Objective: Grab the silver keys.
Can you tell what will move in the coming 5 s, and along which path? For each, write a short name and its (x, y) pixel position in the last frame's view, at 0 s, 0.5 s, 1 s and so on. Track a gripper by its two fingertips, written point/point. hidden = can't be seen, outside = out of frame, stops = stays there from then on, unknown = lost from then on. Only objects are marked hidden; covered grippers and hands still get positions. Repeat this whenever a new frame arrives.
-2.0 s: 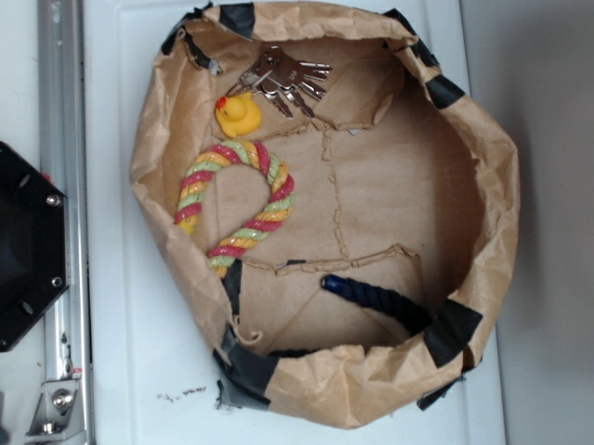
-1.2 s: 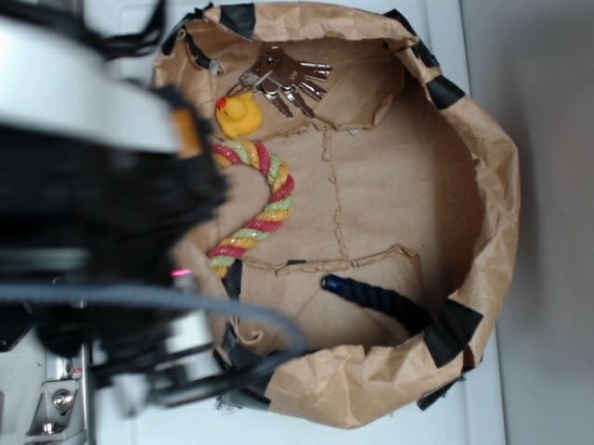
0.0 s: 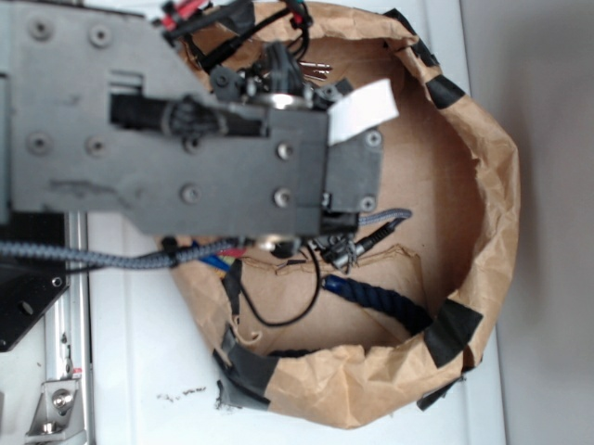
robot's right gripper: (253, 127)/(312, 209) (254, 126)/(313, 208) (256, 122)/(314, 201) (241, 88)/(294, 160) (231, 83)/(283, 156) (243, 82)/(292, 155) (267, 90)/(314, 156) (269, 86)/(315, 152) (274, 78)/(312, 134) (282, 92)/(302, 121) (287, 98)/(299, 116)

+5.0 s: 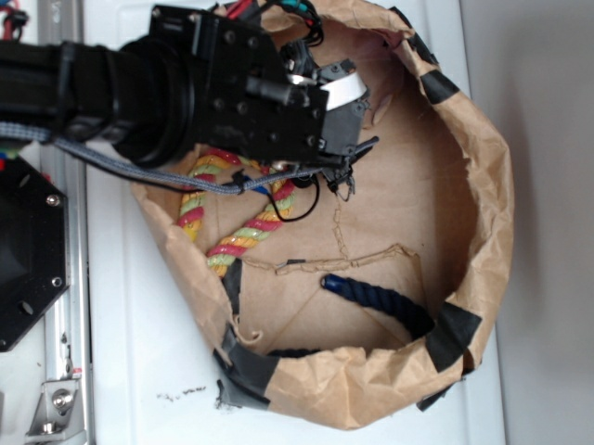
silver keys: hidden hidden hidden (340, 201) (340, 201) (340, 201) (340, 201) (340, 201) (340, 201) (342, 201) (352, 200)
robot's right gripper: (287, 98)/(299, 116) (287, 98)/(299, 115) (298, 147)/(313, 168) (319, 188)/(334, 211) (297, 151)/(323, 194) (284, 113)/(322, 189) (313, 154)/(360, 227) (316, 183)/(362, 252) (325, 215)/(367, 285) (324, 217)/(366, 287) (327, 212)/(365, 279)

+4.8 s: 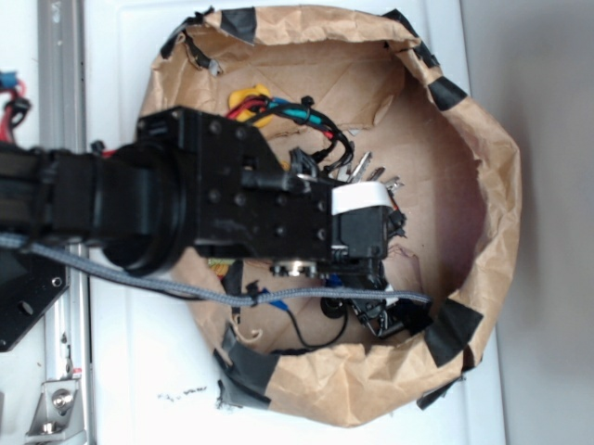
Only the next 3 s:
silver keys: (349, 200) (357, 200) (357, 198) (359, 192) (361, 189) hidden hidden
robot's right gripper: (328, 214)/(368, 283) (332, 220)/(362, 274) (320, 220)/(336, 248) (325, 213)/(335, 230) (326, 213)/(337, 230) (271, 176)/(283, 194) (277, 124)/(292, 146)

